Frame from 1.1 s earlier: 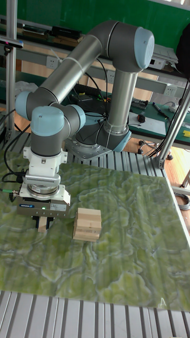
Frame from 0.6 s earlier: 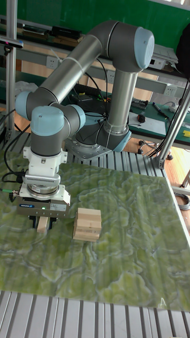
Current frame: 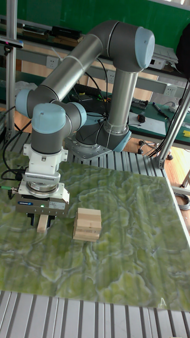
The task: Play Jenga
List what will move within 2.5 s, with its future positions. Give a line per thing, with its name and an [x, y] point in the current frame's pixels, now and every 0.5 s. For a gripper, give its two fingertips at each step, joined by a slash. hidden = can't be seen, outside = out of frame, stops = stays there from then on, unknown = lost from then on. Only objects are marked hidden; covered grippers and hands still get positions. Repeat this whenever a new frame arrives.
robot gripper: [32, 225]/[48, 227] [39, 215]/[54, 217] [47, 205]/[60, 207] [56, 198]/[67, 199] [76, 189]/[84, 190] [97, 181]/[101, 181]

